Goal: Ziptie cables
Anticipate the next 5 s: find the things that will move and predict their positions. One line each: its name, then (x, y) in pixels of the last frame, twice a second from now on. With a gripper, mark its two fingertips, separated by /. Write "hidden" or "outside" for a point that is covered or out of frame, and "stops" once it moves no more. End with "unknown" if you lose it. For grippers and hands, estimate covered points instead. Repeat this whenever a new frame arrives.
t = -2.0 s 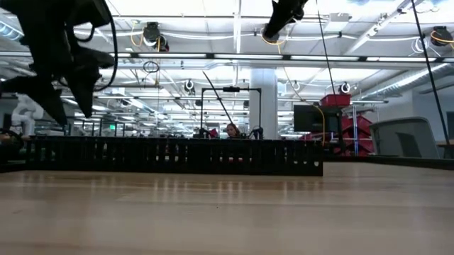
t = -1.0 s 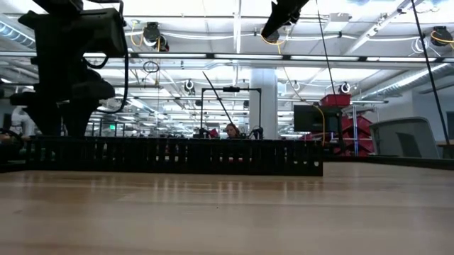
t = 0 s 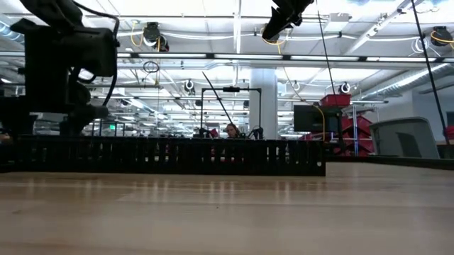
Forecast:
robot's left gripper: (27, 154)/(65, 158) (23, 164)/(61, 171) (41, 164)/(76, 168) (36, 165)/(73, 169) (33, 166)/(69, 170) (35, 166)/(63, 170) (52, 156)/(78, 158) (49, 149)/(75, 153) (54, 156)/(79, 158) (53, 161)/(79, 163) (53, 163)/(78, 166)

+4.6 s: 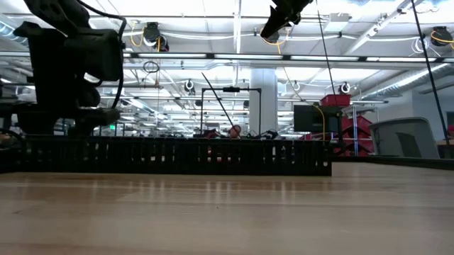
robot's left gripper: (51, 159)/(76, 162) (58, 161)/(82, 164) (56, 163)/(78, 168) (47, 162)/(83, 170) (45, 154)/(84, 162) (43, 160)/(86, 166) (50, 166)/(85, 171) (50, 168)/(84, 172) (56, 166)/(84, 170) (60, 156)/(87, 161) (69, 143)/(94, 149)

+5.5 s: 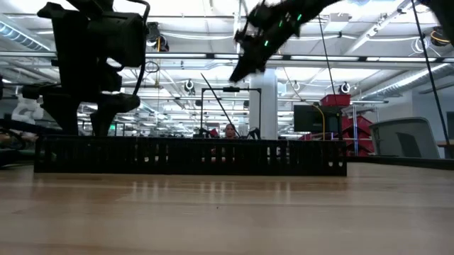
long black duct cover: (98, 140) (112, 128) (141, 117) (143, 111) (146, 104) (150, 96) (145, 92) (140, 87) (142, 93) (144, 99) (152, 109)
robot's left gripper: (75, 140)/(100, 144) (99, 127)/(119, 130) (125, 111)/(136, 115) (128, 103)/(129, 107) (132, 101)/(131, 106) (142, 90)/(144, 93) (143, 88)/(145, 91) (144, 88)/(146, 91) (144, 87)/(146, 91) (144, 87)/(146, 91) (133, 86)/(132, 93)
robot's right gripper: (229, 79)/(233, 82) (221, 85)/(225, 91) (234, 93)/(235, 101) (230, 81)/(228, 90) (220, 96)/(217, 100) (216, 114)/(214, 114) (211, 122)/(209, 121) (202, 127)/(201, 125) (191, 136)/(192, 133) (191, 135)/(191, 132) (197, 137)/(197, 134)

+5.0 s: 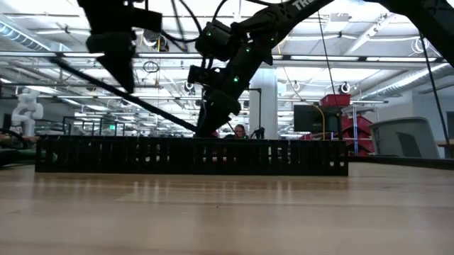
long black duct cover: (152, 109) (178, 93) (187, 101) (192, 114) (195, 123) hidden hidden hidden hidden hidden (248, 127)
robot's left gripper: (133, 86)/(132, 93) (126, 46)/(127, 42) (147, 71)/(143, 75) (155, 96)/(151, 97) (97, 73)/(91, 73) (101, 58)/(101, 60) (100, 74)/(99, 79) (100, 74)/(99, 79) (98, 75)/(97, 80) (98, 75)/(98, 80) (104, 70)/(105, 76)
robot's right gripper: (197, 137)/(197, 134) (223, 116)/(222, 116) (221, 114)/(222, 113) (211, 106)/(214, 106) (240, 113)/(241, 114) (237, 104)/(240, 107) (285, 133)/(288, 134) (286, 158)/(292, 159) (284, 177)/(284, 177) (319, 130)/(319, 130) (303, 93)/(303, 93)

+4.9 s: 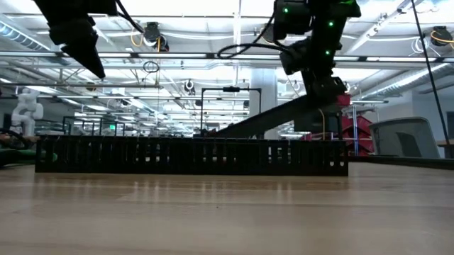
robot's left gripper: (103, 71)/(104, 77) (107, 66)/(110, 73) (107, 66)/(110, 73) (107, 66)/(110, 73) (99, 74)/(100, 79) (97, 77)/(98, 82) (95, 80)/(96, 85) (93, 81)/(95, 85) (92, 82)/(93, 85) stops
robot's right gripper: (308, 94)/(308, 94) (295, 121)/(294, 121) (307, 118)/(307, 118) (328, 113)/(332, 114) (320, 134)/(335, 141) (324, 153)/(340, 166) (329, 154)/(343, 168) (320, 157)/(336, 170) (318, 162)/(331, 172) (325, 162)/(334, 170) (307, 159)/(316, 168)

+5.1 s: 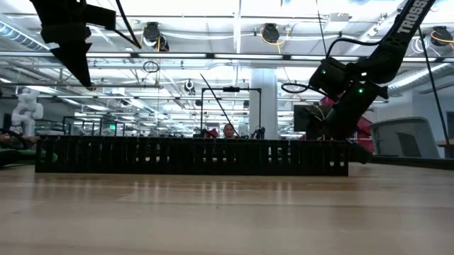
long black duct cover: hidden hidden hidden hidden hidden (245, 140) (250, 131) (250, 129) (248, 128) (242, 126) (245, 136)
robot's left gripper: (88, 82)/(89, 86) (86, 82)/(85, 87) (85, 82)/(84, 87) (85, 83)/(85, 87) (90, 79)/(93, 81) (131, 45)/(136, 50) (180, 83)/(185, 85) (196, 126)/(193, 128) (204, 146)/(199, 144) (189, 149)/(185, 145) (185, 145)/(184, 144)
robot's right gripper: (304, 160)/(314, 168) (310, 154)/(322, 158) (292, 150)/(299, 149) (292, 173)/(297, 171) (302, 171)/(302, 171) (308, 125)/(308, 125) (312, 106)/(312, 106) (309, 104)/(309, 104) (307, 103)/(307, 103) (298, 94)/(298, 94) (291, 77)/(291, 77)

